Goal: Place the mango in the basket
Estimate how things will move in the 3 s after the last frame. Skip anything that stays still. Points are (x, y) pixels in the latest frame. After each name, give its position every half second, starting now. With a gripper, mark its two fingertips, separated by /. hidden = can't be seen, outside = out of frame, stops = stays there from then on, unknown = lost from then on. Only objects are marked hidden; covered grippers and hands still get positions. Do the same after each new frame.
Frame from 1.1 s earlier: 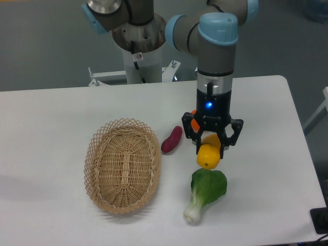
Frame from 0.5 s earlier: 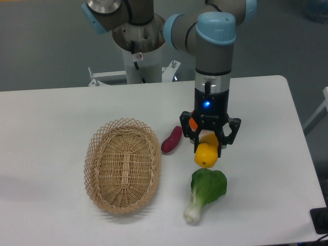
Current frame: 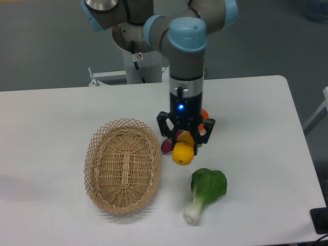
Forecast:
yellow mango: (183, 149) (153, 155) (127, 163) (118, 165) (118, 169) stops
gripper: (194, 153)/(177, 149) (157, 160)/(141, 157) (132, 171)/(119, 167) (121, 173)/(108, 167) (125, 175)/(101, 165) (149, 176)/(122, 169) (186, 170)/(157, 161)

